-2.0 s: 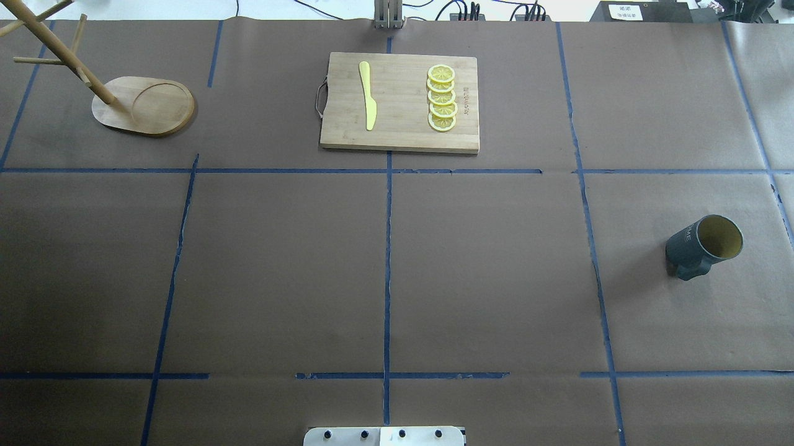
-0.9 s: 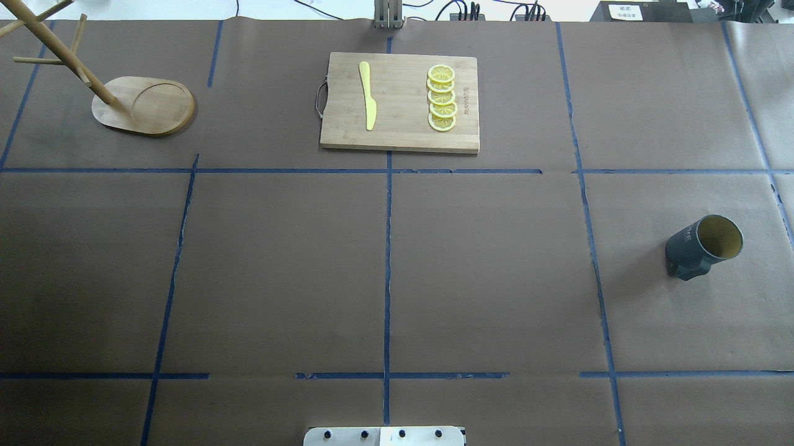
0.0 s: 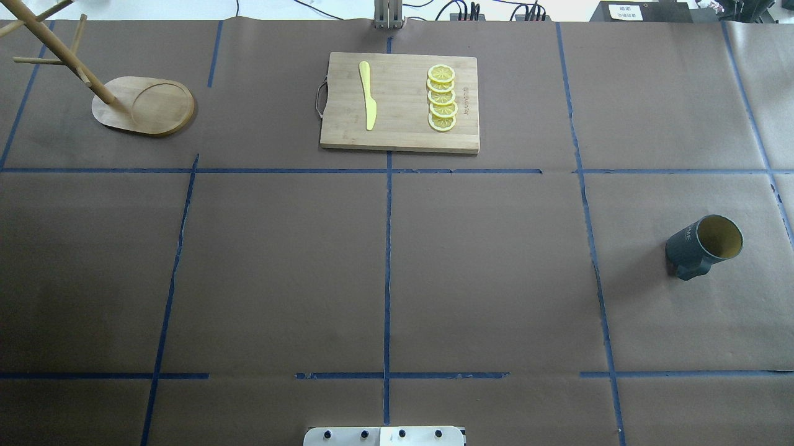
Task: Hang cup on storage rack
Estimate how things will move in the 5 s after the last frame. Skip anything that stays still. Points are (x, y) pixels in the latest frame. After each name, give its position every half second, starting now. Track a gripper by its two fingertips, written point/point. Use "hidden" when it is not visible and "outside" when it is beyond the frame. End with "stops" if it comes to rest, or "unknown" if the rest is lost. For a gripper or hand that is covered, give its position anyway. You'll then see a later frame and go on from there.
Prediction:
dark teal mug: (703, 245) (703, 245) (703, 245) (703, 245) (701, 244) (694, 217) (645, 171) (490, 196) (395, 219) (388, 221) (381, 222)
robot's right gripper: outside (738, 197)/(783, 202) (722, 224)/(767, 228) (715, 235)/(759, 238) (725, 239)/(732, 239) (730, 222)/(732, 222) (673, 173)/(676, 174) (508, 200)/(510, 201) (421, 221)/(423, 222) (400, 226)/(402, 228) (395, 224)/(397, 225)

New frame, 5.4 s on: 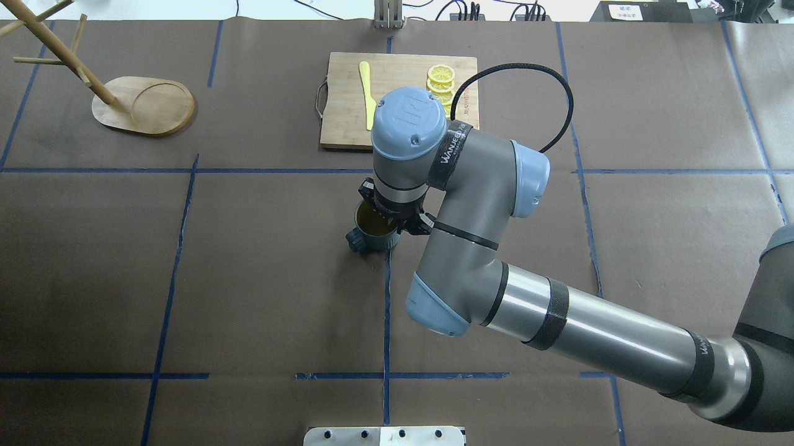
dark teal mug: (376, 223) (376, 223) (376, 223) (376, 223) (376, 223) (376, 223) (376, 223) (376, 223) (376, 222) (376, 220) (368, 198)
robot's left gripper: outside outside outside outside outside/(48, 187) (169, 174)/(211, 195) (279, 202)/(309, 229) (327, 233)/(354, 264) (338, 232)/(365, 263) (345, 233)/(364, 254) (356, 235)/(363, 242)
robot's right gripper: (391, 222)/(402, 228) (377, 211)/(412, 232) (386, 185)/(430, 212) (462, 152)/(510, 179) (513, 136)/(563, 158) (574, 124)/(626, 136) (670, 119)/(721, 117) (780, 123)/outside outside stops

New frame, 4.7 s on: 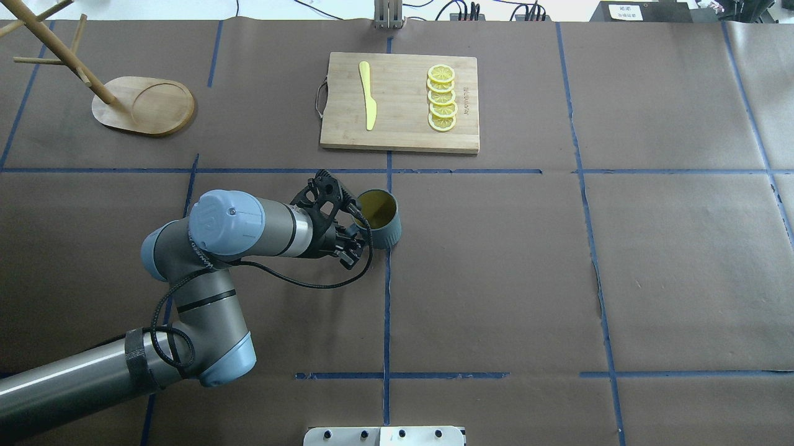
dark teal mug: (376, 219) (363, 181) (327, 119) (287, 92) (254, 63) (225, 22) (202, 11) (180, 4) (156, 0) (129, 0) (109, 0)
robot's left gripper: (352, 238)/(361, 248) (348, 215)/(356, 221) (313, 149)/(322, 149) (282, 127)/(290, 122) (264, 106)/(268, 98) (241, 49)/(243, 38) outside (190, 3)/outside (169, 4)/outside outside outside

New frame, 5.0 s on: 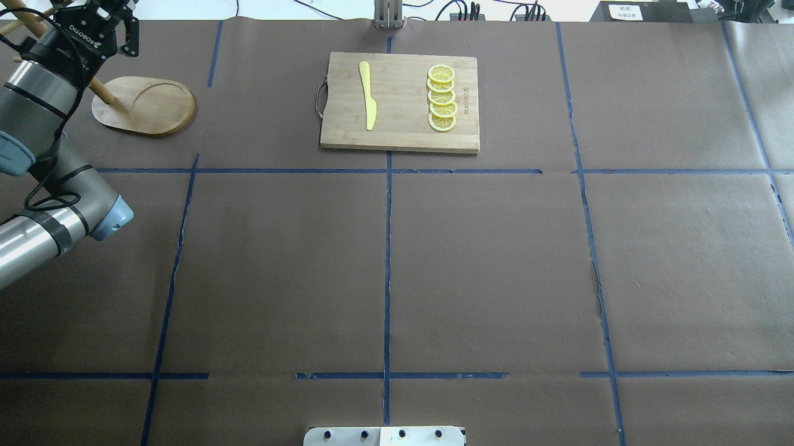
dark teal mug: (109, 0) hidden hidden hidden hidden (103, 3) (96, 4) (90, 6) stops
robot's left gripper: outside outside outside outside outside (118, 13)/(107, 2) (102, 3)/outside (97, 6)/outside stops

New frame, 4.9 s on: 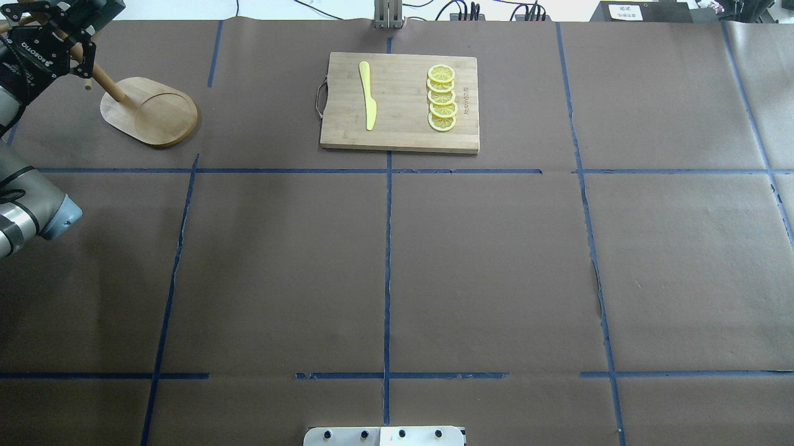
robot's left gripper: (98, 13)/(87, 2) (93, 12)/outside (93, 15)/outside (88, 27)/outside (74, 21)/outside (51, 21)/outside outside outside outside outside outside

